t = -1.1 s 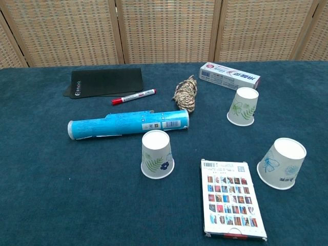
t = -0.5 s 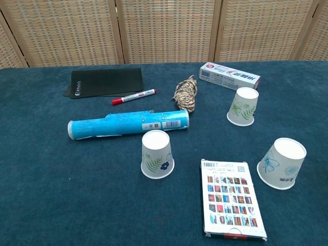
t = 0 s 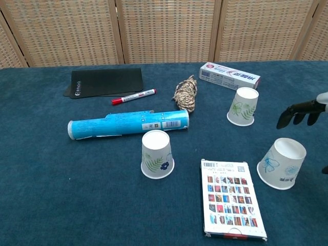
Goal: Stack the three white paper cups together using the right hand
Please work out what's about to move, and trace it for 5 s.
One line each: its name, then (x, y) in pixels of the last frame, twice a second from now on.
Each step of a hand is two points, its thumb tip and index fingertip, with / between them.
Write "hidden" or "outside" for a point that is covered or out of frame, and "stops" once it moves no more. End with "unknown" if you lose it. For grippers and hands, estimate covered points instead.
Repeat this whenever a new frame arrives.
white paper cup with blue butterfly print: (281, 164) (281, 164) (273, 146) (263, 86) (260, 72) (254, 80) (245, 100) (243, 103) stops
silver robot hand with black fingers: (323, 171)/(278, 128) (303, 170)/(270, 137) (286, 147)/(266, 125) (274, 85)/(258, 64) (268, 69)/(256, 51) (263, 77)/(251, 60) (252, 98)/(223, 64) (222, 117)/(184, 83) (169, 144)/(134, 117) (160, 156)/(131, 132) (158, 154)/(138, 134)

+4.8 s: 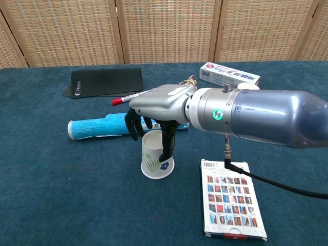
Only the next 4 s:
white paper cup with green fern and dark blue flower: (157, 155) (154, 142) (200, 78) (236, 67) (246, 71) (247, 84) (244, 99) stops
silver robot hand with black fingers: (160, 160)/(136, 140) (156, 145)/(141, 126) (201, 78)/(191, 59) (237, 65)/(228, 48) (246, 69)/(238, 54) (252, 76)/(235, 52) (257, 80)/(228, 41) (311, 81)/(279, 24) outside

